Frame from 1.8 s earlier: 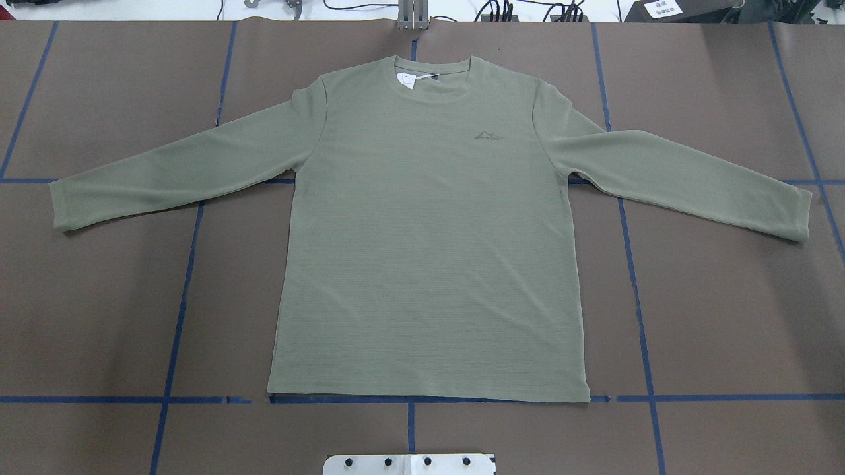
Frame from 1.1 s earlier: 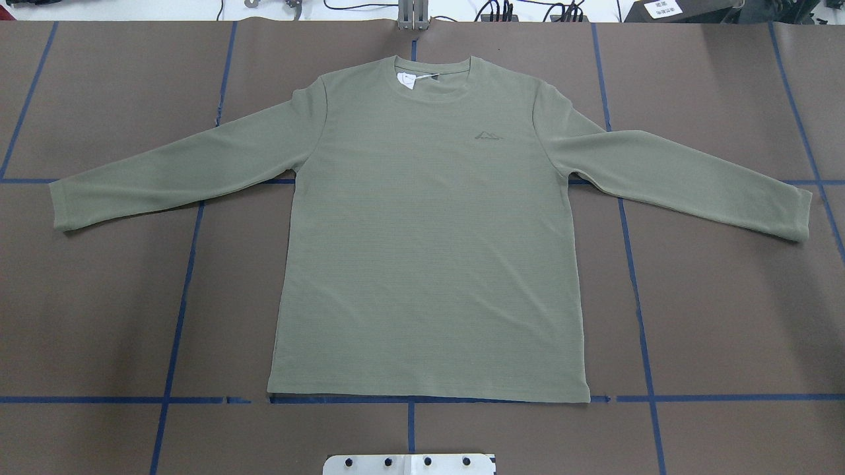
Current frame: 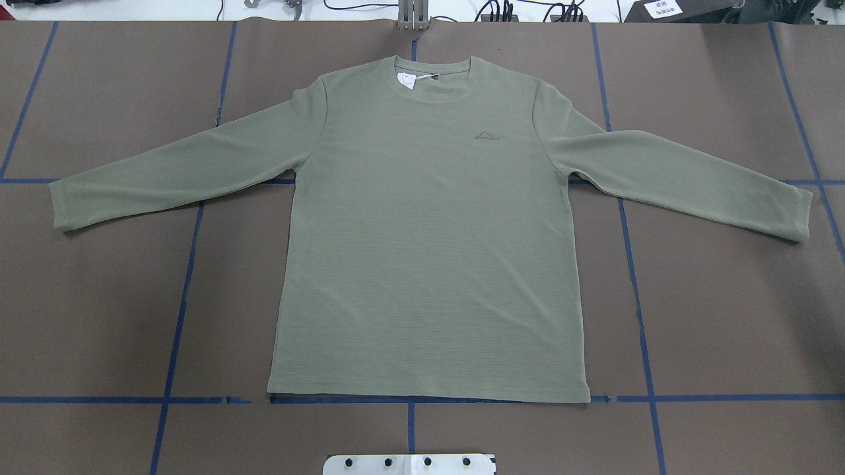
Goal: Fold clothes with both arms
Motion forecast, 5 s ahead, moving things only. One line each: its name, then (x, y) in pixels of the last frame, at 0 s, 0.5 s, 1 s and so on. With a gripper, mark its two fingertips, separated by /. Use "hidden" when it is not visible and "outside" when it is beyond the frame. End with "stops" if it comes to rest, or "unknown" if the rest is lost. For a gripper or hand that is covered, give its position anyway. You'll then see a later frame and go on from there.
robot's right gripper: outside (841, 198)/outside (818, 198)/outside (792, 205)/(831, 194) (789, 210)/(828, 200) (790, 215)/(829, 205) (782, 220)/(821, 209) (784, 224)/(820, 215) (788, 227)/(818, 219) (792, 222)/(804, 219) (794, 215)/(796, 214)

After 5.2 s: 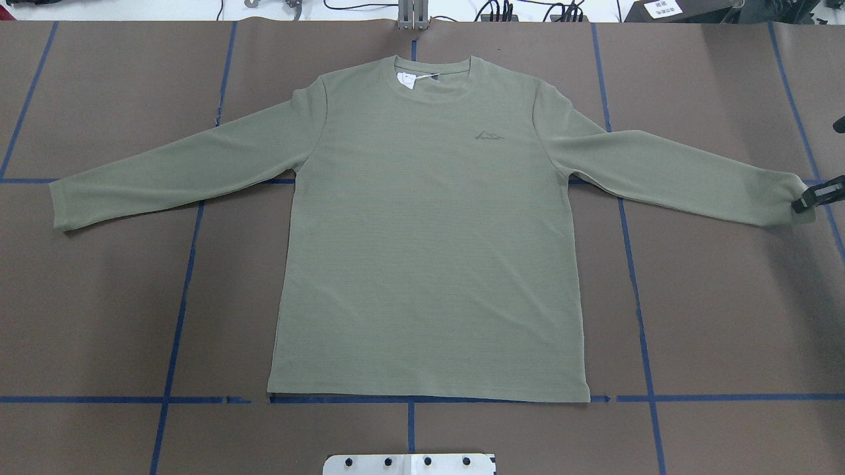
sage green long-sleeve shirt: (430, 220) (427, 219) (415, 219) (405, 222) (400, 224) stops
robot's left gripper: outside outside outside outside outside outside outside outside outside outside outside/(40, 170)
robot's right gripper: (794, 207)/(796, 207) (766, 175)/(767, 175) (636, 136)/(637, 136) (470, 122)/(472, 121) (396, 167)/(398, 166) (369, 181)/(371, 181) (348, 183)/(351, 183) (299, 199)/(334, 189) (300, 192)/(352, 183) (398, 157)/(452, 155) (535, 129)/(593, 129)

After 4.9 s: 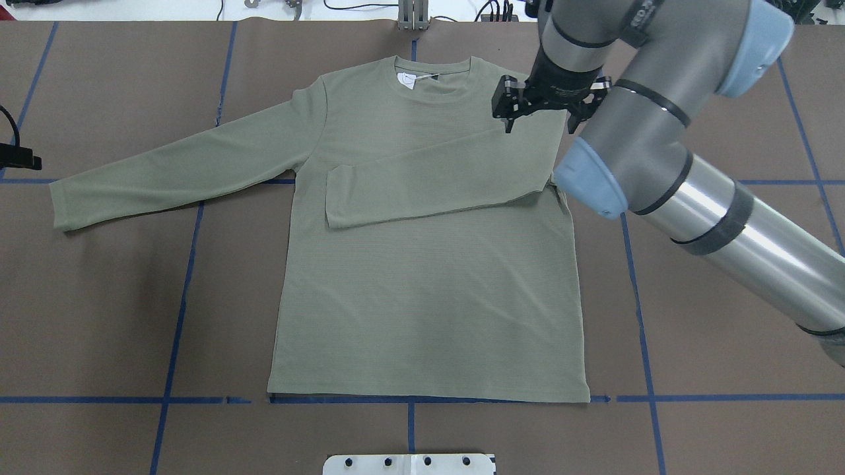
robot's left gripper: outside/(39, 165) (12, 202)/(60, 196) (27, 198)/(74, 192) (28, 199)/(76, 193) (32, 204)/(79, 198) (31, 206)/(78, 200) (34, 207)/(78, 201) (41, 207)/(75, 201) (45, 209)/(79, 203) (56, 208)/(74, 204) (69, 204)/(71, 203)
robot's right gripper: (515, 130)/(573, 129) (604, 137)/(665, 133) (612, 141)/(672, 138) stops

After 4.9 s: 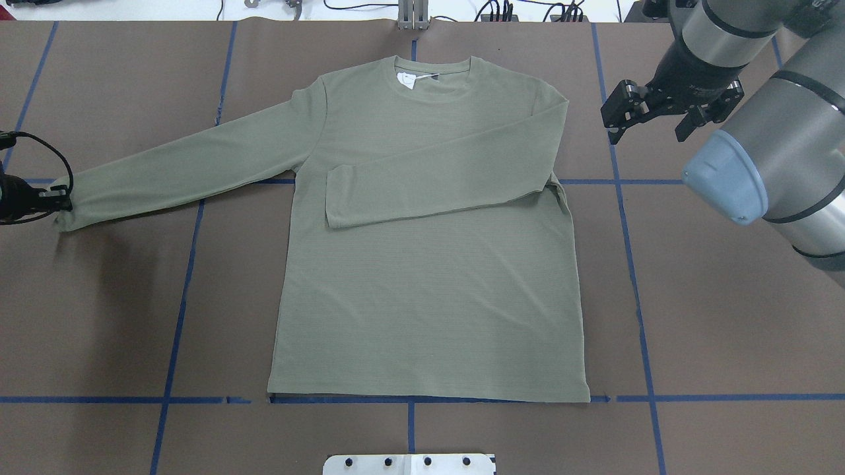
sage green long-sleeve shirt: (400, 227) (402, 228) (410, 229) (417, 230) (429, 234) stops
robot's left gripper: (66, 205)/(71, 204) (98, 194)/(100, 193) (181, 130)/(183, 130) (274, 91)/(277, 91) (425, 106)/(428, 105) (482, 160)/(485, 159) (515, 178)/(518, 177) (527, 189)/(531, 188) (527, 211)/(564, 197) (470, 205)/(519, 188) (363, 195)/(414, 191)
robot's right gripper: (613, 140)/(675, 137) (629, 149)/(691, 146) (663, 164)/(726, 163) (729, 168)/(793, 164) (755, 177)/(819, 172) (756, 178)/(820, 174) (755, 179)/(819, 174) (754, 178)/(818, 173) (752, 175)/(816, 171) (736, 172)/(797, 166) (671, 188)/(729, 188)

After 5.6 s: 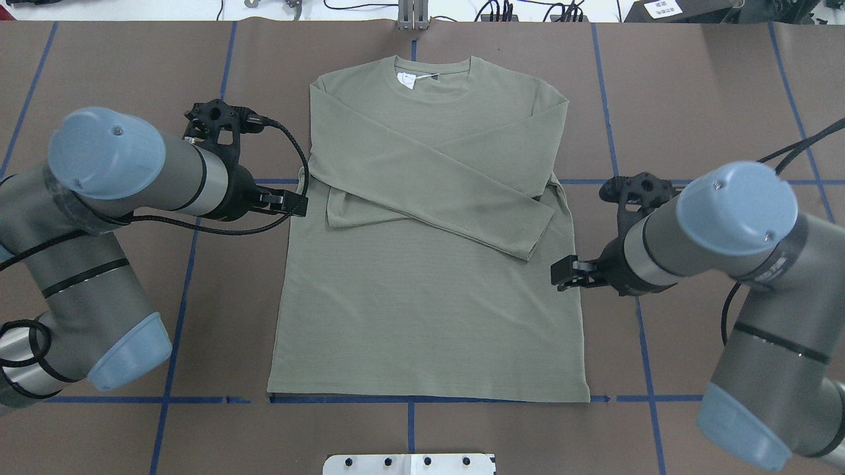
robot's left gripper: (250, 203)/(301, 210) (227, 209)/(279, 216) (228, 208)/(280, 216) (229, 209)/(280, 216) (230, 209)/(282, 216) (232, 208)/(284, 216) (233, 209)/(285, 217) (244, 257)/(296, 255) (275, 354)/(327, 346) (262, 379)/(314, 370) (254, 384)/(303, 375)
robot's right gripper: (561, 287)/(617, 291) (548, 364)/(602, 368) (557, 384)/(609, 389) (558, 389)/(606, 393) (563, 391)/(602, 394) (571, 393)/(588, 394) (576, 393)/(578, 393) (568, 391)/(571, 391) (566, 384)/(569, 384) stops

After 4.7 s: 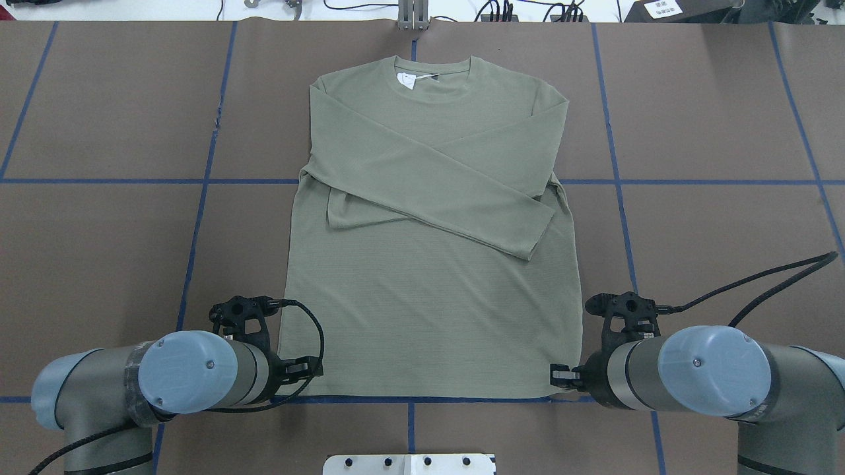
sage green long-sleeve shirt: (432, 236) (432, 236) (432, 236) (432, 236) (432, 236) (432, 235) (437, 244) (439, 281) (436, 303) (434, 254) (434, 231)
robot's left gripper: (259, 380)/(310, 371) (255, 384)/(302, 376) (262, 386)/(302, 379) (265, 389)/(301, 383) (276, 389)/(294, 386) (290, 386)/(293, 386) (296, 389)/(299, 388) (279, 444)/(283, 443) (278, 471)/(281, 470) (275, 352)/(278, 351) (278, 260)/(282, 259)
robot's right gripper: (566, 381)/(569, 381) (567, 380)/(569, 380) (567, 378)/(570, 379) (568, 376)/(571, 376) (568, 375)/(571, 376) (572, 372)/(574, 372) (594, 376)/(597, 376) (620, 427)/(623, 427) (616, 421)/(619, 422) (583, 307)/(585, 308) (571, 212)/(573, 214)

